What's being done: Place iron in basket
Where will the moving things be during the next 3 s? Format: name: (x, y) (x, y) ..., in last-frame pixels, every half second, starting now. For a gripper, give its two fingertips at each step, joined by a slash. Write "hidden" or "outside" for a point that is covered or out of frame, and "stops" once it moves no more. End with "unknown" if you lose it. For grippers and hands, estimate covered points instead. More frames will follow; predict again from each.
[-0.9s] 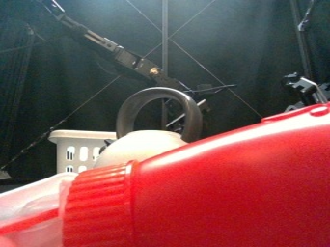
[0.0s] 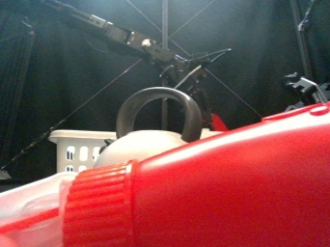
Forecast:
white and beige iron: (209, 142) (178, 137) (148, 133) (118, 128) (95, 152) (91, 163) (91, 169)
robot's left gripper: (201, 111)/(206, 108) (186, 83)/(190, 78) (147, 72)/(151, 66) (118, 97)/(126, 94) (94, 120)/(104, 119) (91, 132)/(103, 131) (89, 136)/(104, 135)

